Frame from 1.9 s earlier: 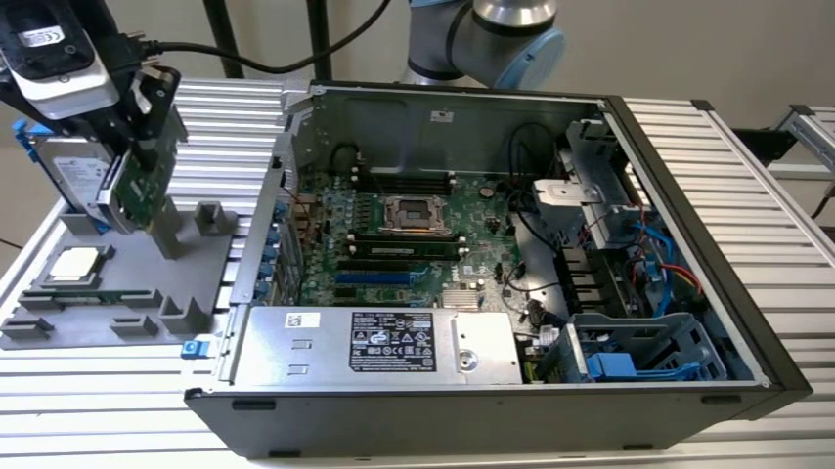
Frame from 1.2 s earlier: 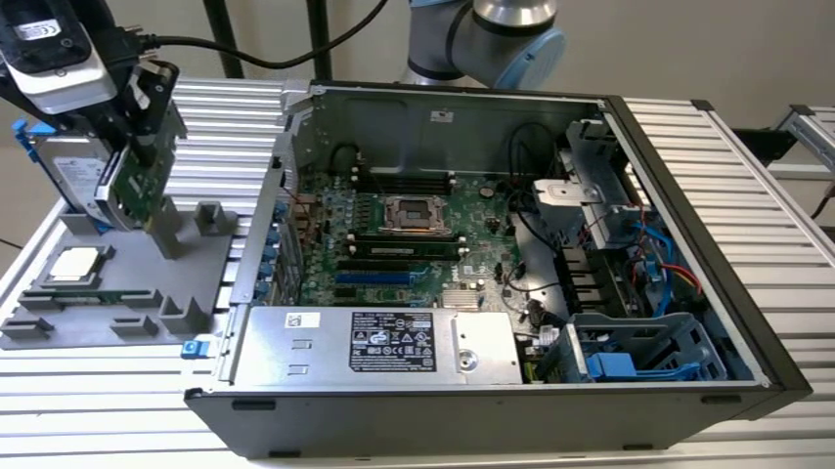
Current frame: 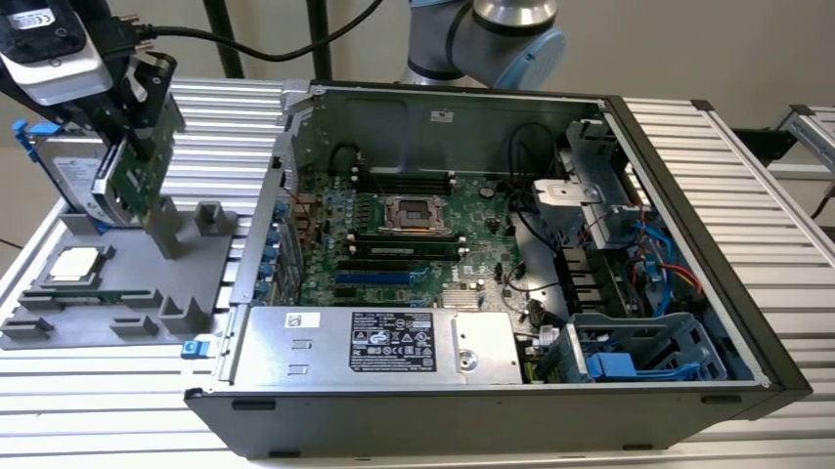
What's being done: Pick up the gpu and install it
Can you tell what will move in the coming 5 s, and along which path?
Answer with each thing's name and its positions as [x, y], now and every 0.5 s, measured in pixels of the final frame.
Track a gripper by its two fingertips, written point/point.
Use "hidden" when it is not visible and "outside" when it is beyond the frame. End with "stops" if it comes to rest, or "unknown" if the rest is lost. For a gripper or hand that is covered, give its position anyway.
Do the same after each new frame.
green graphics card: [138, 164] [137, 161] [137, 159] [136, 156] [135, 154] [134, 151] [133, 149] [132, 147] [131, 145] stops
gripper: [143, 154]/[143, 154] [143, 151]/[143, 151] [142, 149]/[142, 149] [141, 146]/[141, 146] [140, 143]/[140, 143] [139, 141]/[139, 141] [138, 139]/[138, 139] [137, 137]/[137, 137] [137, 135]/[137, 135] stops

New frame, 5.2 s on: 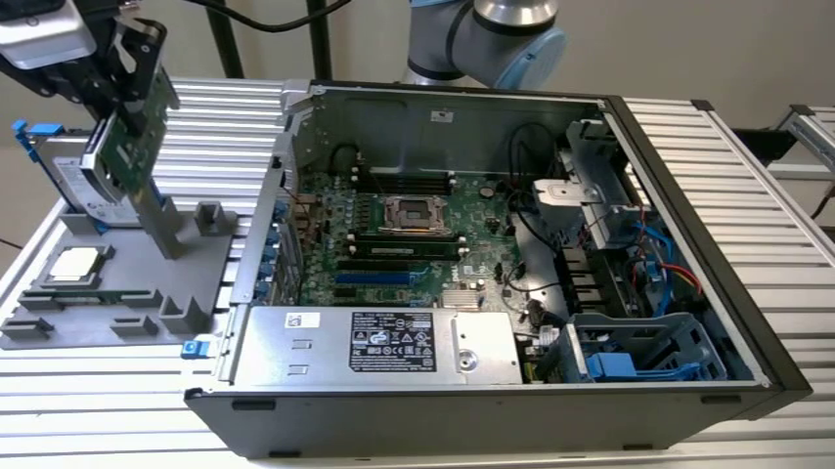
green graphics card: [129, 139] [128, 137] [127, 135] [127, 133] [127, 132] [130, 132] [138, 132] [152, 133] [157, 133] stops
gripper: [135, 130]/[135, 130] [134, 128]/[134, 128] [134, 126]/[134, 126] [133, 124]/[133, 124] [132, 122]/[132, 122] [136, 123]/[136, 123] [143, 123]/[143, 123] [159, 124]/[159, 124] [163, 124]/[163, 124] stops

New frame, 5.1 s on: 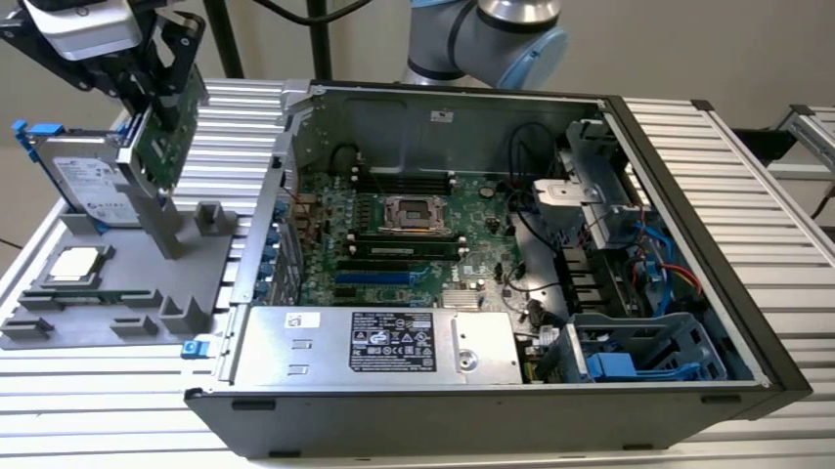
green graphics card: [162, 134] [165, 135] [169, 135] [172, 135] [178, 135] [183, 136] [188, 137] [194, 137] [201, 137] [209, 138] [214, 138]
gripper: [168, 125]/[168, 125] [171, 125]/[171, 125] [175, 125]/[175, 125] [179, 125]/[179, 125] [184, 125]/[184, 125] [189, 126]/[189, 126] [194, 126]/[194, 126] [199, 126]/[199, 126] [207, 126]/[207, 126] [214, 126]/[214, 126] [220, 127]/[220, 127]

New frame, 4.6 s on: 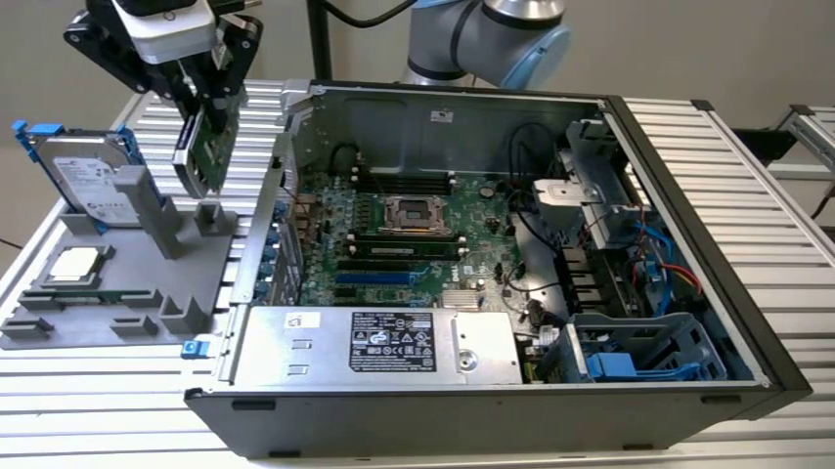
green graphics card: [210, 138] [215, 138] [220, 138] [226, 138] [232, 139] [238, 139] [244, 139] [251, 139] [259, 139] [266, 139] [273, 140]
gripper: [215, 126]/[215, 126] [221, 127]/[221, 127] [226, 127]/[226, 127] [232, 127]/[232, 127] [239, 127]/[239, 127] [245, 127]/[245, 127] [251, 127]/[251, 127] [258, 128]/[258, 128] [265, 128]/[265, 128] [273, 128]/[273, 128] [280, 128]/[280, 128]

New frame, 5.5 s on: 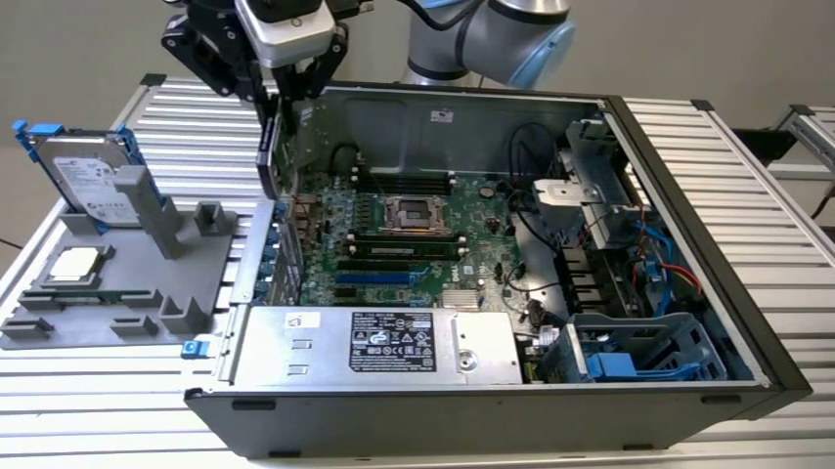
green graphics card: [279, 141] [286, 141] [292, 141] [299, 141] [305, 141] [312, 142] [318, 142] [325, 142] [331, 142] [337, 142] [342, 143]
gripper: [287, 128]/[287, 128] [294, 129]/[294, 129] [301, 129]/[301, 129] [308, 129]/[308, 129] [314, 129]/[314, 129] [321, 129]/[321, 129] [328, 130]/[328, 130] [334, 130]/[334, 130] [340, 130]/[340, 130] [346, 131]/[346, 131] [352, 134]/[352, 134]

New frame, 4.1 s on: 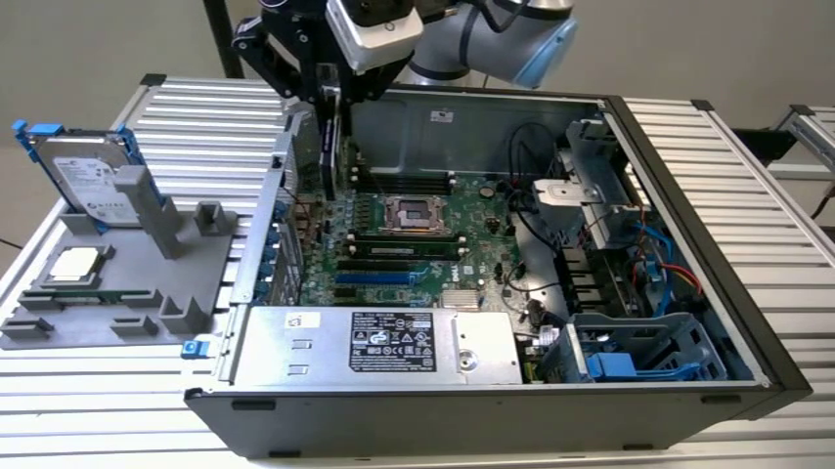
green graphics card: [333, 142] [338, 142] [343, 143] [349, 143] [354, 143] [359, 143] [366, 143] [375, 143] [384, 143] [392, 144] [401, 145]
gripper: [341, 130]/[341, 130] [347, 132]/[347, 132] [353, 134]/[353, 134] [361, 135]/[361, 135] [363, 135]/[363, 135] [365, 135]/[365, 135] [372, 135]/[372, 135] [380, 135]/[380, 135] [388, 136]/[388, 136] [396, 136]/[396, 136] [403, 136]/[403, 136]

